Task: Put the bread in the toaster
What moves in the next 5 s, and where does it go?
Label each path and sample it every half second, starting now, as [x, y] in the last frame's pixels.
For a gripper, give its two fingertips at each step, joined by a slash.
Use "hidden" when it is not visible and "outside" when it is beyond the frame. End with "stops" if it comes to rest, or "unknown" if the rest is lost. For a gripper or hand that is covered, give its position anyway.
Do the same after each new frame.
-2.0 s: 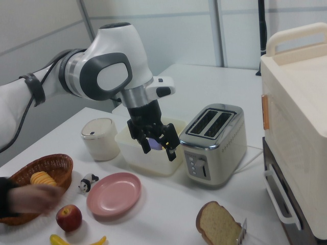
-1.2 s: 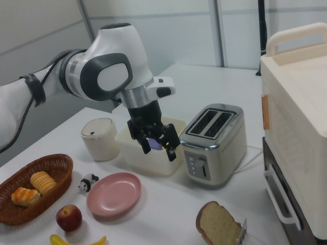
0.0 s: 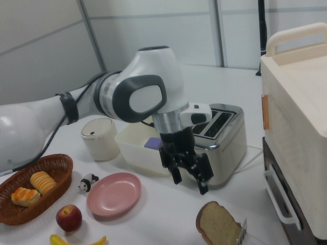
slice of bread: [220, 228] [220, 228] [220, 228] [220, 228] [220, 228] [220, 228] [225, 220] [226, 192] [228, 163] [224, 135] [214, 109]
gripper: [204, 192]/[180, 182] [212, 207]/[188, 198] [210, 212]/[189, 204] [210, 218]/[193, 212] [206, 220]/[197, 217] [203, 219]/[201, 218] [207, 210]/[205, 210] [207, 189]/[205, 189] [210, 161]/[208, 161] [201, 129]/[199, 128] [195, 106]/[193, 105]

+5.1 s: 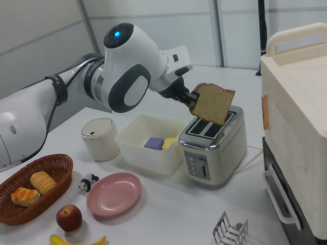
slice of bread: [212, 104] [213, 108] [214, 112] [215, 115] [214, 118] [214, 120] [214, 121] [215, 121] [215, 119] [214, 117] [212, 118]
gripper: [193, 106]/[192, 105] [189, 114]/[187, 113] [191, 116]/[190, 115] [201, 119]/[199, 117] [207, 120]/[194, 114] [209, 122]/[192, 114] [209, 130]/[192, 123] [203, 131]/[201, 130] [201, 122]/[200, 121] [200, 124]/[198, 124] [197, 129]/[195, 129]

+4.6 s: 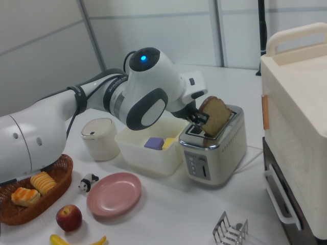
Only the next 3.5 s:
slice of bread: [214, 117] [212, 118] [210, 119] [208, 120] [213, 123] [215, 124] stops
gripper: [200, 125]/[198, 125] [196, 129]/[194, 128] [191, 131]/[190, 130] [192, 131]/[190, 130] [201, 133]/[181, 125] [202, 129]/[179, 120] [194, 135]/[170, 126] [186, 154]/[161, 145]

